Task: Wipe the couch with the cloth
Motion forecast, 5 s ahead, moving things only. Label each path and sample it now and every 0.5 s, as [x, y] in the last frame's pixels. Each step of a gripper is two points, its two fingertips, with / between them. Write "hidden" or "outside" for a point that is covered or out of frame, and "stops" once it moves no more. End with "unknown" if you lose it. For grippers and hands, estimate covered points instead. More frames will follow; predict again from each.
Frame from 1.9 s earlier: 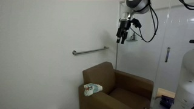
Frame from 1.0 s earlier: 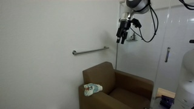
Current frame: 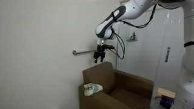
gripper: [102, 62]/[96, 63] [100, 70]/[95, 71] [100, 74]/[95, 75] [98, 89]/[93, 92] [95, 86]/[89, 89] [97, 88]/[92, 91] [95, 91]/[92, 92] [94, 92]/[93, 92] [98, 95]/[98, 96] [106, 99]/[106, 100] [101, 91]/[98, 93]

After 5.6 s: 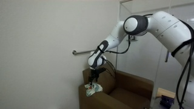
white and teal patterned cloth: [92, 89] [92, 89] [92, 89] [92, 89] [92, 90] [94, 90] [98, 92] [101, 94] [104, 96] [103, 95] [96, 91]
gripper: [96, 82]/[91, 85] [98, 86]/[93, 90] [96, 89]/[91, 93] [95, 90]/[91, 94] [94, 92]/[92, 93] [96, 94]/[95, 95] [101, 96]/[101, 97] [105, 99]/[105, 99] [109, 101]/[108, 101] [108, 100]/[107, 100] [99, 94]/[99, 94]

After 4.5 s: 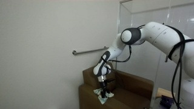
white and teal patterned cloth: [103, 95] [95, 91] [94, 91] [97, 94] [102, 97] [108, 100] [106, 99] [97, 93] [93, 90] [96, 93] [99, 95]
gripper: [107, 100]/[107, 100] [99, 94]/[98, 94] [97, 93]/[97, 93] [101, 97]/[101, 97] [107, 101]/[107, 101] [114, 106]/[114, 106] [112, 104]/[112, 104] [99, 96]/[99, 96] [96, 92]/[95, 92] [99, 96]/[99, 96] [105, 98]/[104, 99]

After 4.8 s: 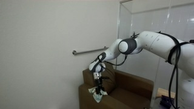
white and teal patterned cloth: [98, 94] [102, 96] [106, 99] [101, 95] [94, 90] [94, 91] [99, 94] [103, 97] [105, 98] [99, 92] [97, 88]
gripper: [102, 97]/[102, 97] [109, 101]/[108, 101] [113, 103]/[113, 103] [108, 99]/[107, 100] [97, 93]/[97, 93] [98, 94]/[97, 94] [103, 98]/[103, 98] [108, 101]/[108, 102] [110, 102]/[110, 102] [103, 94]/[103, 94] [101, 88]/[100, 89]

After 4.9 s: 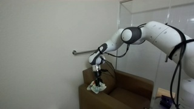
white and teal patterned cloth: [96, 87] [98, 91] [104, 96] [110, 100] [107, 98] [99, 93] [94, 91] [94, 91] [96, 92] [99, 94] [101, 95]
gripper: [101, 89]/[100, 89] [103, 93]/[103, 93] [110, 101]/[110, 101] [118, 104]/[118, 104] [117, 104]/[117, 104] [104, 96]/[104, 97] [97, 94]/[97, 94] [98, 94]/[98, 94] [100, 95]/[99, 96] [103, 98]/[103, 98] [109, 101]/[108, 101]

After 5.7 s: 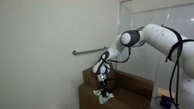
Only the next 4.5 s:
white and teal patterned cloth: [103, 96] [97, 91] [95, 91] [97, 93] [99, 95] [102, 97] [103, 98] stops
gripper: [108, 100]/[108, 100] [101, 94]/[101, 94] [99, 94]/[99, 94] [101, 97]/[101, 97] [105, 100]/[105, 100] [108, 101]/[108, 101] [109, 100]/[109, 100] [109, 94]/[106, 95] [107, 86]/[103, 89] [108, 85]/[104, 88]

